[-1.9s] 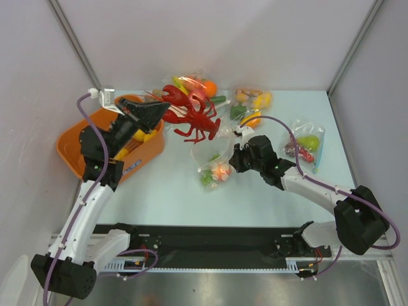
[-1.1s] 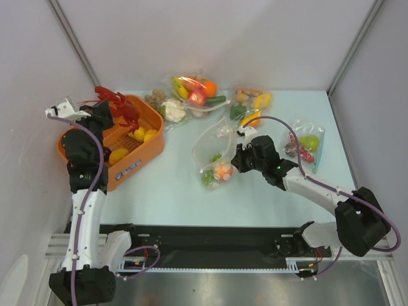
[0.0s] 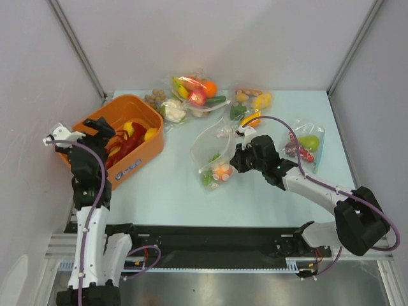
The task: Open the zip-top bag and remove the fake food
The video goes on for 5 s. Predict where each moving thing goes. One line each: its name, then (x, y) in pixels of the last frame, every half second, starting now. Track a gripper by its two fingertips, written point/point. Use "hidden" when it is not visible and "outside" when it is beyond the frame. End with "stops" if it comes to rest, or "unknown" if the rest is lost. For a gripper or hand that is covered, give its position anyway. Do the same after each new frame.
toy peach: (222, 171) (222, 171) (223, 173) (225, 174) (227, 175) (228, 176) (229, 178) (228, 180) stops
clear zip-top bag with white dots: (214, 154) (214, 154) (216, 155) (218, 157) (220, 159) (222, 161) (223, 162) (225, 164) stops
robot's left gripper: (83, 133)/(101, 117) (129, 119)/(150, 117) (198, 115)/(212, 124) (215, 134)/(223, 140) (221, 151)/(228, 156) (223, 162)/(230, 168) (224, 167)/(231, 172) (227, 169)/(233, 175) (223, 166)/(231, 172) (214, 161)/(226, 169) (219, 169)/(230, 176)
robot's right gripper: (231, 162)/(231, 162) (231, 162)/(231, 162) (232, 164)/(232, 164) (235, 164)/(235, 164) (235, 165)/(235, 165) (238, 165)/(238, 165) (238, 169)/(246, 167) (235, 182)/(243, 179) (233, 181)/(233, 181) (232, 183)/(232, 183) (234, 184)/(234, 184)

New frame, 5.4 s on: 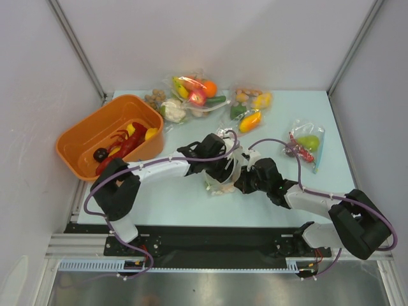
toy peach: (226, 180) (228, 178) (227, 176) (224, 173) (225, 171) (226, 171) hidden hidden hidden (223, 163) (214, 147)
green toy grapes: (214, 175) (214, 175) (214, 175) (214, 175) (215, 176) (215, 175) (214, 175) (214, 174) (215, 174) (217, 171) (219, 167)
robot's left gripper: (220, 172)/(231, 181) (224, 174)/(232, 180) (224, 173)/(232, 180) (224, 174)/(224, 174) (227, 170)/(230, 172) (226, 167)/(236, 173) (224, 165)/(237, 174) (229, 170)/(234, 173) (225, 166)/(232, 171) (220, 156)/(227, 161) (214, 142)/(220, 147)

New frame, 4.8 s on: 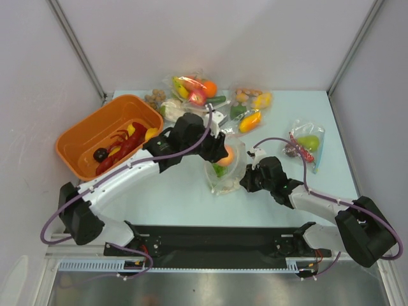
toy peach: (224, 156) (195, 136) (146, 114) (133, 121) (149, 126) (146, 123) stops
robot's left gripper: (220, 148)/(227, 153) (188, 126)/(195, 130) (136, 112)/(146, 111) (123, 119)/(134, 116) (117, 120)/(137, 116) (157, 119)/(178, 124) (214, 137)/(227, 146) (221, 153)/(231, 160) (220, 167)/(229, 173) (215, 167)/(225, 174) (216, 169)/(226, 176)

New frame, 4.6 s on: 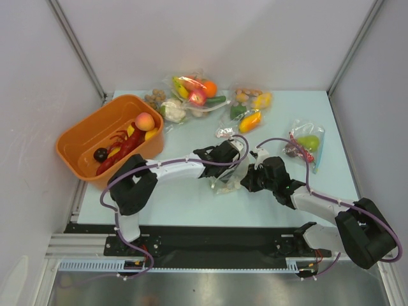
green toy grapes: hidden hidden (228, 168) (234, 162) (232, 159) (232, 160) (234, 163) (236, 167) (234, 162) (226, 157) (222, 136)
clear zip-top bag with white dots: (229, 168) (229, 168) (232, 166) (232, 162) (230, 159) (230, 160) (229, 162) (229, 165) (230, 164) stops
robot's left gripper: (214, 168)/(226, 176) (218, 170)/(224, 174) (225, 163)/(230, 166) (232, 154)/(237, 157) (228, 154)/(233, 158) (226, 159)/(230, 163) (229, 164)/(233, 168) (233, 160)/(237, 164) (234, 154)/(238, 158) (222, 149)/(226, 153) (226, 135)/(231, 139)
robot's right gripper: (241, 182)/(241, 182) (242, 182)/(242, 182) (245, 183)/(245, 183) (247, 181)/(247, 181) (245, 177)/(245, 177) (246, 172)/(246, 172) (244, 173)/(244, 173) (244, 175)/(244, 175) stops

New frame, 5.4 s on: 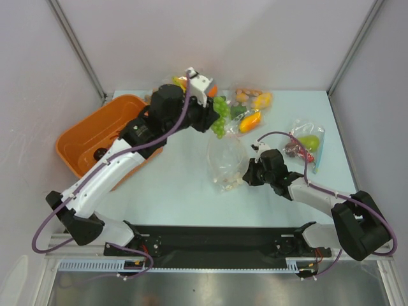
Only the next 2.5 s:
green toy grapes: (220, 117) (143, 117) (133, 136) stops
clear zip-top bag with white dots: (228, 161) (230, 155) (232, 150) (230, 149) (219, 142) (214, 140)
robot's left gripper: (213, 111)/(218, 114) (134, 112)/(141, 111) (120, 125)/(134, 123) (119, 121)/(142, 119) (132, 117)/(155, 118) (142, 113)/(164, 117)
robot's right gripper: (244, 177)/(244, 177) (247, 174)/(247, 174) (248, 175)/(248, 175) (249, 174)/(250, 174) (257, 162)/(269, 160) (278, 138)/(296, 138)

